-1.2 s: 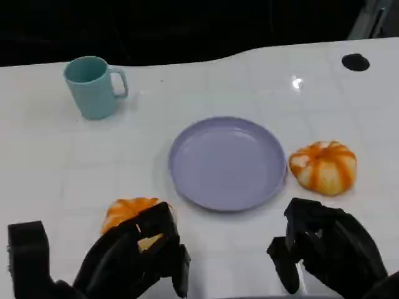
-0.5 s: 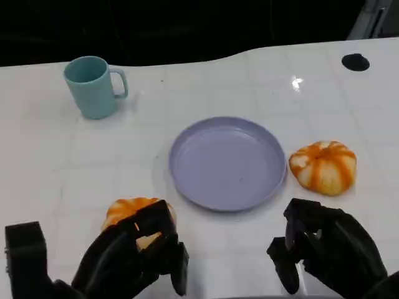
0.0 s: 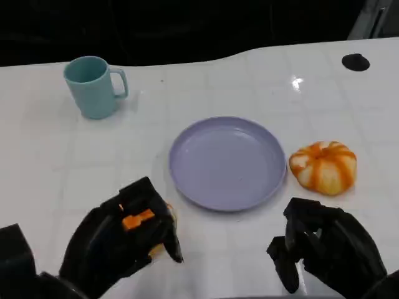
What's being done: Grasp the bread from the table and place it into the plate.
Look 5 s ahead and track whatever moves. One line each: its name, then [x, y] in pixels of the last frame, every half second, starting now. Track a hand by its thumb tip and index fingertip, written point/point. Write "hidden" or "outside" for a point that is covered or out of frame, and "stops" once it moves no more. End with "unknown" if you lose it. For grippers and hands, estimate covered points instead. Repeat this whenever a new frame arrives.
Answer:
orange striped bread: [139, 228] [139, 228] [139, 228] [139, 228] [139, 228] [141, 224] [142, 222] [142, 211] [127, 191] [138, 161] [164, 150]
left robot hand: [180, 260]/[171, 230] [161, 263]/[169, 206] [143, 265]/[166, 181] [140, 262]/[161, 193] [137, 259]/[155, 204] [142, 251]/[155, 205] [144, 245]/[154, 206] [142, 238]/[151, 199] [114, 225]/[131, 188] [120, 195]/[138, 162] [143, 179]/[165, 148]

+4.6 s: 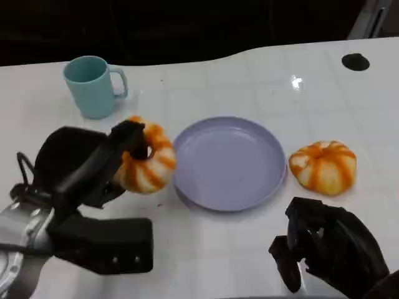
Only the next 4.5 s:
orange striped bread: [142, 155] [170, 148] [197, 142] [224, 159] [240, 173] stops
left robot hand: [123, 189]/[141, 156] [148, 177]/[171, 147] [172, 164]/[200, 138] [191, 168]/[216, 130] [204, 171]/[222, 124] [201, 184]/[214, 138] [190, 221]/[196, 179] [185, 259]/[184, 219] [193, 287]/[185, 242] [190, 292]/[182, 245]

